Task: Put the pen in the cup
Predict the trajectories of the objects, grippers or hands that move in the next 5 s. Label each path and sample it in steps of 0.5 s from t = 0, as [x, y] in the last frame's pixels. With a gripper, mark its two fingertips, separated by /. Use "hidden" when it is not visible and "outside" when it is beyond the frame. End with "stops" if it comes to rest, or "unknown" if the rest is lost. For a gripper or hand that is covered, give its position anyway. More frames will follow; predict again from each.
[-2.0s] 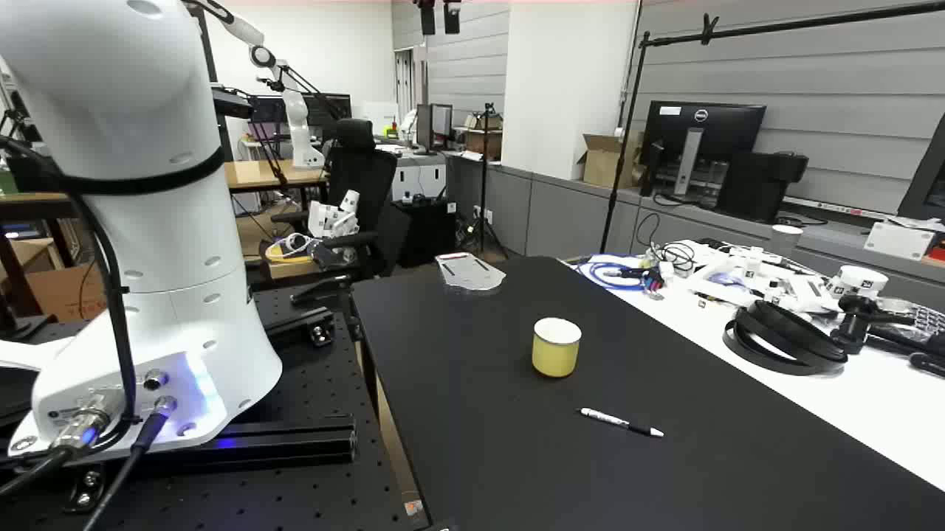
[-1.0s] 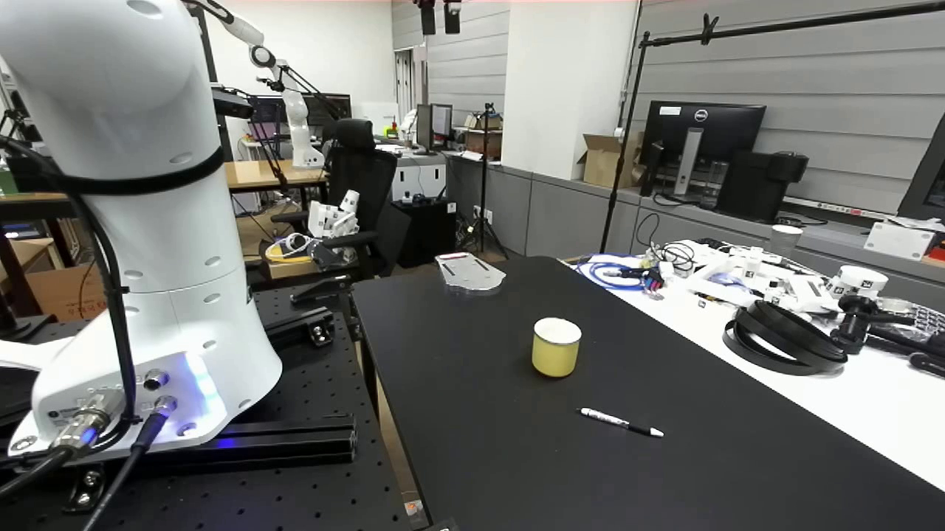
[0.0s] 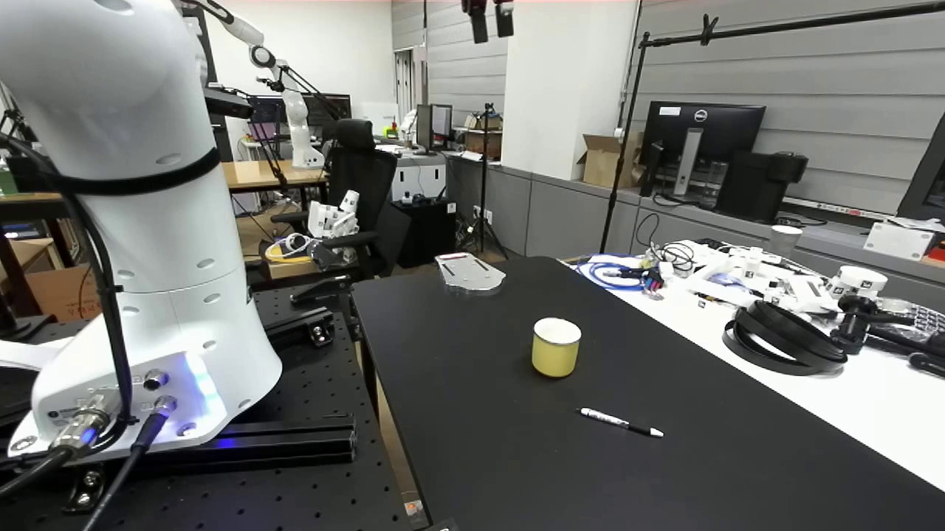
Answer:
gripper: [507, 35]/[483, 41] [611, 57]/[586, 64] [691, 82]/[677, 80] [731, 112]/[732, 104] [733, 112]/[735, 103] [725, 131]/[727, 121] [710, 224]/[717, 210] [675, 298]/[684, 279] [668, 305]/[678, 286] [652, 337]/[666, 317] [626, 405]/[640, 380]

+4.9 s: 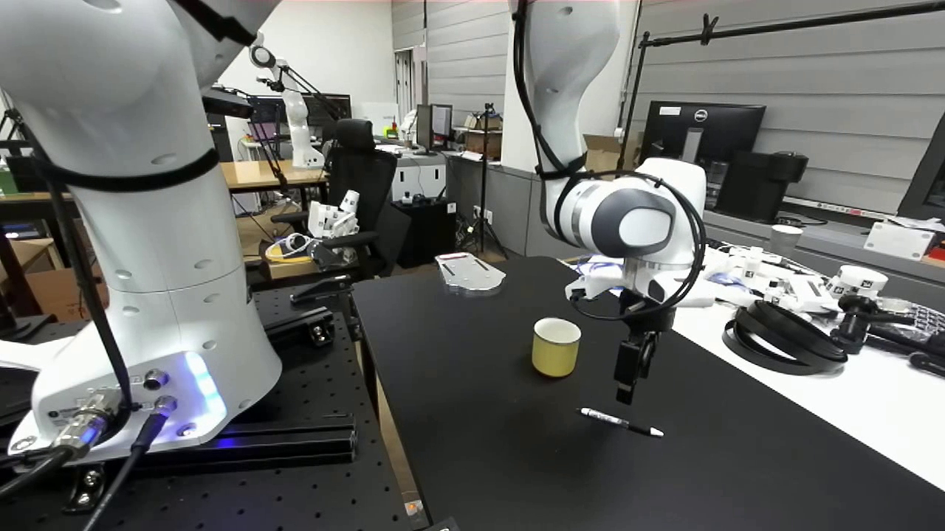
black and white pen: [622, 422] [622, 422] [622, 422] [622, 422] [626, 416] [634, 389] [642, 344] [641, 313] [628, 301] [605, 302] [590, 305]
gripper: [627, 398]/[642, 375] [633, 422]/[647, 395] [631, 434]/[644, 406] [633, 434]/[640, 416] [643, 429]/[645, 425] [651, 395]/[653, 392] [665, 337]/[665, 335] [667, 305]/[666, 304] [646, 293]/[645, 292] [624, 294]/[623, 294] [606, 299]/[605, 298]

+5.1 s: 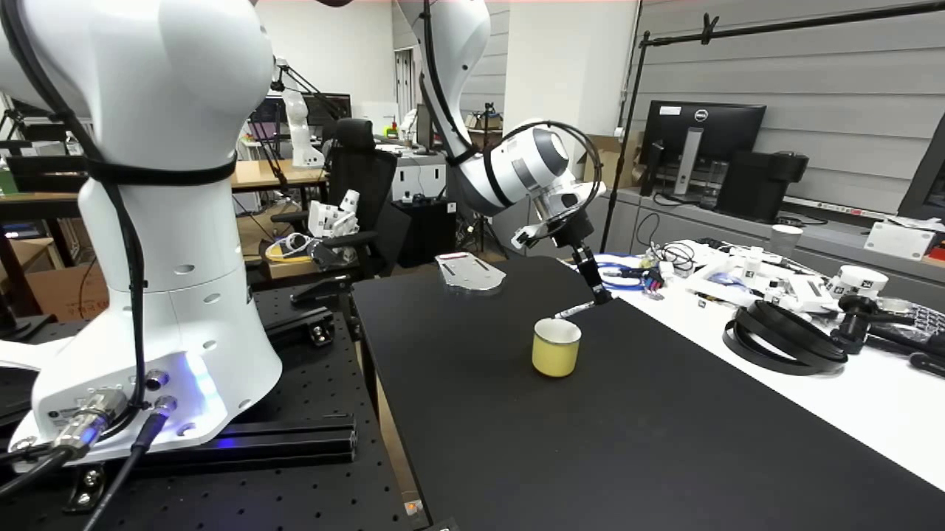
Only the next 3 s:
black and white pen: [588, 305] [579, 308] [577, 316] [575, 324] [574, 329] [565, 341] [564, 342]
gripper: [604, 299]/[603, 298] [595, 303]/[595, 301] [593, 310]/[592, 309] [590, 320]/[590, 318] [588, 324]/[588, 322] [590, 321]/[590, 312] [600, 306]/[600, 293]

